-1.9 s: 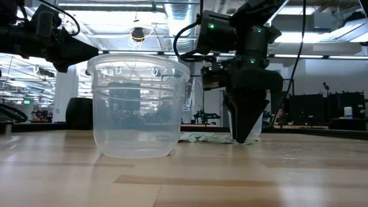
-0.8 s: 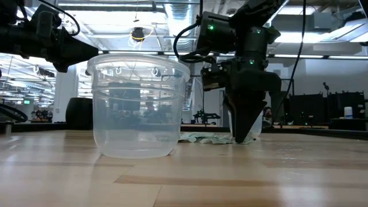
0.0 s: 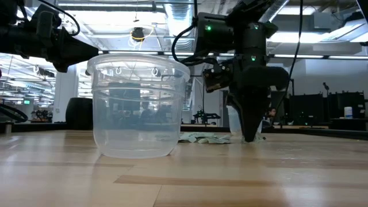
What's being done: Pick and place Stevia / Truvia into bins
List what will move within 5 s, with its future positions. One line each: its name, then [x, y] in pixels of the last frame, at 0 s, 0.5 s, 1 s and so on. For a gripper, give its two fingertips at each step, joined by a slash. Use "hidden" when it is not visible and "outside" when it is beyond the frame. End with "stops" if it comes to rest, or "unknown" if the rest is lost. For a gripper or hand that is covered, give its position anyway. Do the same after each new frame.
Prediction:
small green sweetener packet: [253, 138] [255, 110] [241, 86] [241, 78] [241, 74] [240, 75] hidden [250, 126] stops
robot's right gripper: [249, 137]/[248, 137] [252, 110]/[251, 110] [242, 85]/[242, 86] [241, 79]/[240, 79] [237, 80]/[237, 80] [235, 78]/[235, 79] [238, 78]/[236, 80] [229, 77]/[228, 80] [221, 79]/[220, 82] [217, 77]/[215, 80] [217, 74]/[215, 76]

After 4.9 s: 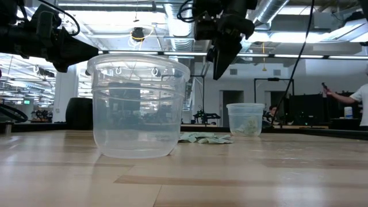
small green sweetener packet: [224, 137] [224, 137] [224, 137] [224, 137] [224, 137] [224, 137] [224, 137] [225, 137] [232, 128] [235, 91] [243, 96]
robot's right gripper: [218, 74]/[215, 77] [216, 74]/[214, 76] [211, 72]/[209, 74] [219, 93]/[217, 95] [217, 105]/[216, 106] [215, 104]/[213, 106] [225, 147]/[222, 147] [222, 141]/[221, 141] [236, 133]/[236, 133] [231, 83]/[231, 83] [238, 88]/[239, 88]

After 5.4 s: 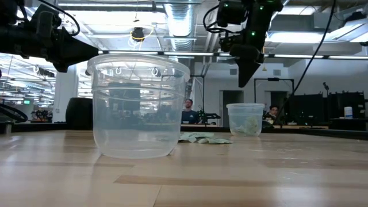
robot's left gripper: [98, 56]/[98, 52] [98, 56]/[98, 52] [98, 55]/[98, 53] [98, 56]/[98, 52] [99, 49]/[98, 43] [98, 42]/[98, 35] [97, 33]/[96, 25] [97, 34]/[96, 26] [97, 34]/[96, 26] [97, 34]/[96, 26] [96, 21]/[93, 12]
robot's right gripper: [239, 87]/[240, 87] [234, 56]/[237, 57] [240, 8]/[242, 12] outside outside outside outside outside/[299, 7] [316, 30]/[308, 37] [335, 22]/[323, 30] [346, 20]/[333, 27]

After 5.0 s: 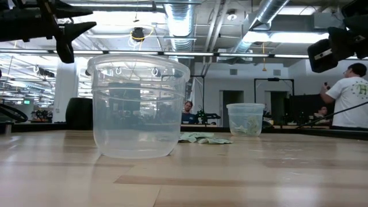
robot's left gripper: [96, 21]/[93, 12] [91, 6]/outside [127, 4]/outside [148, 25]/[150, 23] [147, 59]/[149, 54] [143, 75]/[141, 69] [152, 78]/[146, 76] [157, 92]/[149, 89] [169, 91]/[160, 91] [166, 109]/[157, 110] [164, 133]/[153, 136]

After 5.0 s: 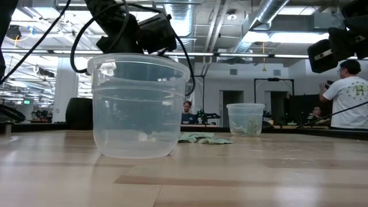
green Stevia packet: [163, 137] [163, 137] [157, 133] [144, 97] [145, 5] [147, 6] [146, 14] [152, 38] [151, 143] stops
robot's left gripper: [164, 133]/[153, 136] [160, 144]/[148, 148] [142, 149]/[140, 149] [143, 94]/[143, 94] [138, 4]/[138, 4] [148, 22]/[148, 22] outside [149, 26]/[143, 22] [165, 19]/[155, 15] [194, 44]/[193, 43] [204, 91]/[202, 91]

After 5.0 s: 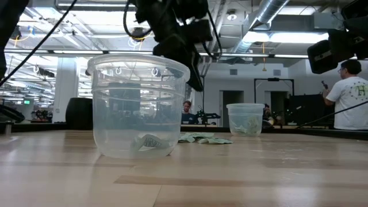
robot's left gripper: [204, 91]/[202, 91] [199, 110]/[195, 110] [199, 126]/[194, 127] [198, 132]/[194, 134] [198, 132]/[194, 134] [199, 132]/[194, 133] [199, 132]/[194, 134] [193, 139]/[189, 141] [195, 139]/[190, 140] stops

